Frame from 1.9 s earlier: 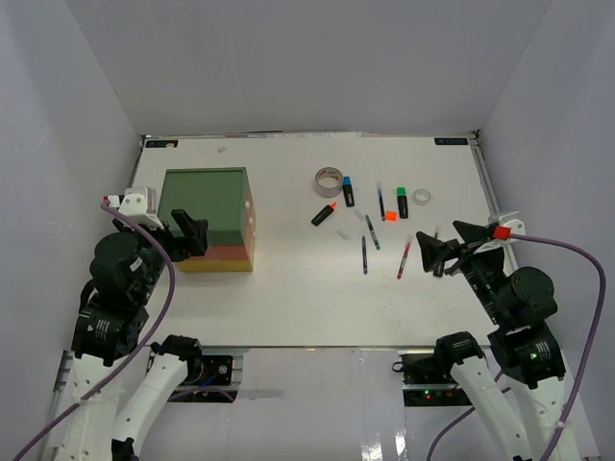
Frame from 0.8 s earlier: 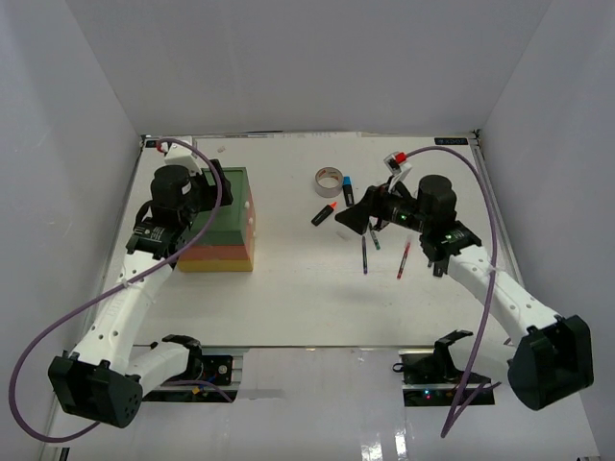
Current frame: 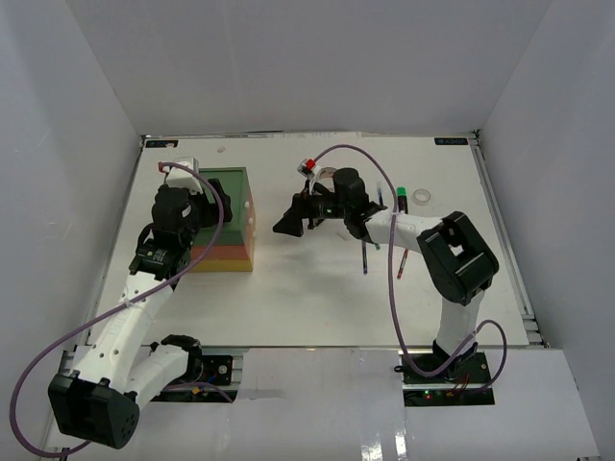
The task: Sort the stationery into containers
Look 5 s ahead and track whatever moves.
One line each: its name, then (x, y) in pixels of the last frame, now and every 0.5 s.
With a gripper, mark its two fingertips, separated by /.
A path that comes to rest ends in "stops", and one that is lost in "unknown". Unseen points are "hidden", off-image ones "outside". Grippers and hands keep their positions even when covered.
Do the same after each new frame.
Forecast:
robot's right gripper: (273, 228)/(283, 216) (259, 234)/(267, 223) (256, 238)/(262, 227) (252, 237)/(255, 227) (251, 236)/(253, 230) (251, 231)/(252, 230) (251, 233)/(252, 229) (251, 235)/(252, 230) (252, 243)/(253, 239) stops

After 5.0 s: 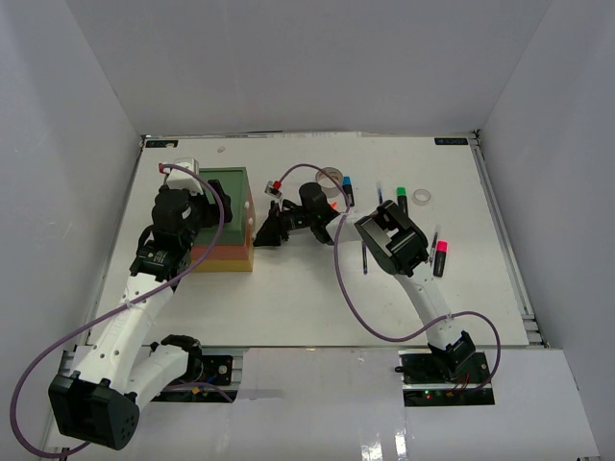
yellow drawer: (219, 237) (219, 237) (219, 237) (220, 238) (233, 237) (252, 237) (260, 237) stops
robot's right gripper: (253, 243)/(254, 237) (251, 237)/(253, 230) (252, 235)/(253, 231) (254, 234)/(255, 231) (267, 232)/(268, 230) (286, 233)/(287, 231) (296, 234)/(297, 232) (303, 224)/(310, 215) (316, 183)/(329, 172) (319, 193)/(328, 184) (322, 189)/(324, 187)

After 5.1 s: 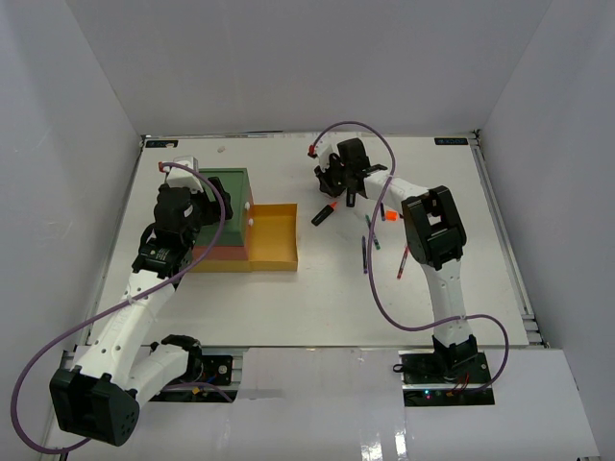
large tape roll: (332, 181) (314, 183) (277, 220) (275, 238) (273, 249) stops
small clear tape roll: hidden (421, 197) (421, 197) (421, 197) (421, 197) hidden (421, 197) (418, 196) (417, 196) (418, 195) (392, 188)
robot's right gripper: (322, 188)/(323, 187) (301, 189)/(302, 188) (268, 229)/(268, 228) (265, 249)/(267, 243) (275, 239)/(282, 226) (399, 185)/(413, 184) (432, 194)/(443, 197) (428, 190)/(436, 192) (423, 191)/(432, 194) (425, 194)/(428, 194) (414, 192)/(414, 192)

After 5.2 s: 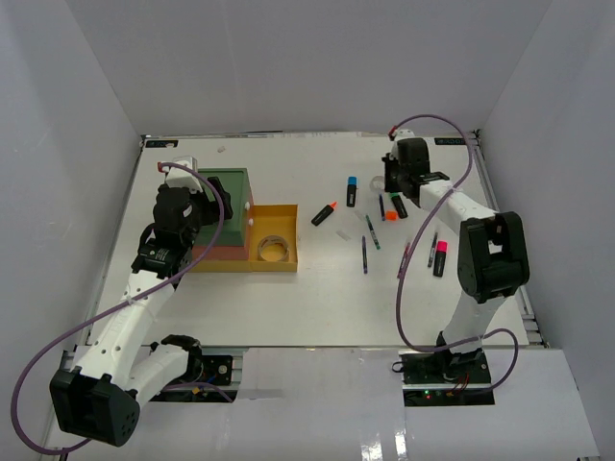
yellow drawer: (263, 238) (263, 238) (263, 238) (263, 238) (263, 238) (245, 238) (228, 238) (220, 238) stops
large tape roll: (273, 249) (273, 249) (273, 249) (273, 249) (273, 249) (256, 249) (244, 250) hidden hidden hidden hidden
small clear tape roll: (379, 184) (289, 202) (282, 213) (283, 222) (283, 222) (267, 222) (256, 222) hidden hidden hidden hidden
robot's right gripper: (387, 182)/(387, 182) (294, 194)/(294, 194) (277, 211)/(283, 207) (296, 206)/(304, 200) (305, 231)/(312, 226) (283, 232)/(290, 227) (260, 232)/(267, 226) (250, 237)/(259, 228) (264, 238)/(273, 224) (261, 236)/(266, 212) (254, 232)/(256, 206)

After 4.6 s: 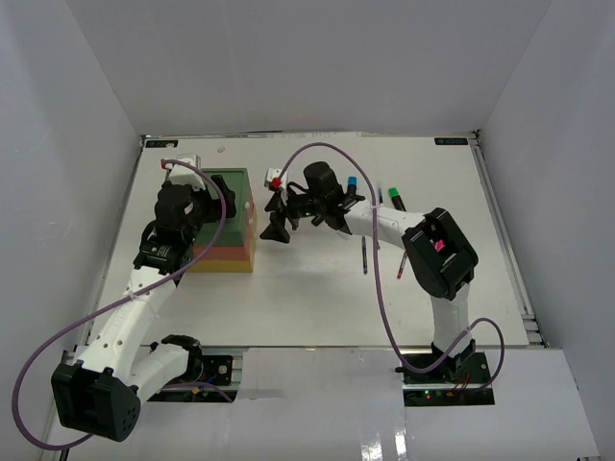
red drawer: (216, 223) (216, 223) (216, 223) (216, 223) (219, 223) (230, 223) (251, 222) stops
robot's right gripper: (260, 235)/(264, 210) (254, 233)/(256, 208) (250, 230)/(250, 211) (249, 226)/(249, 215) (249, 225)/(249, 220) (266, 223)/(266, 218) (286, 222)/(287, 217) (303, 217)/(308, 200) (364, 181)/(386, 172) (390, 200)/(409, 197) (398, 199)/(407, 198)

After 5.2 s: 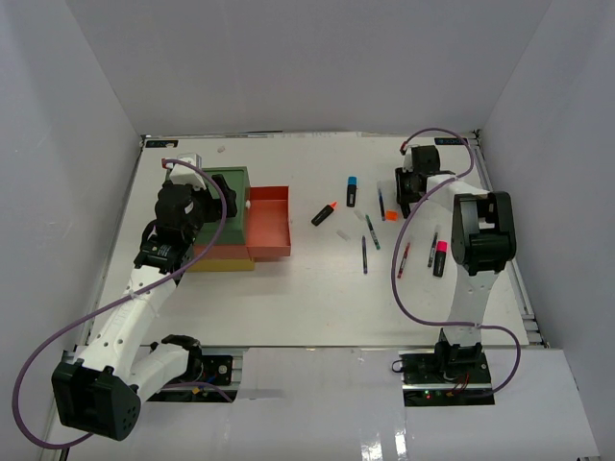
green-capped highlighter: (404, 203) (327, 197) (275, 221) (261, 235) stops
blue-capped highlighter: (351, 191) hidden (351, 191) (351, 191) (351, 191) (351, 191) (352, 191) (316, 174) (274, 207) (272, 226) (272, 226)
robot's right gripper: (399, 199)/(407, 199) (334, 180)/(342, 179) (266, 202)/(278, 200) (287, 186)/(305, 183) (344, 178)/(363, 179) (346, 187)/(360, 187) (349, 186)/(357, 186) (308, 156)/(316, 154) (263, 198)/(273, 192) (301, 203)/(320, 195) (428, 230)/(448, 236)

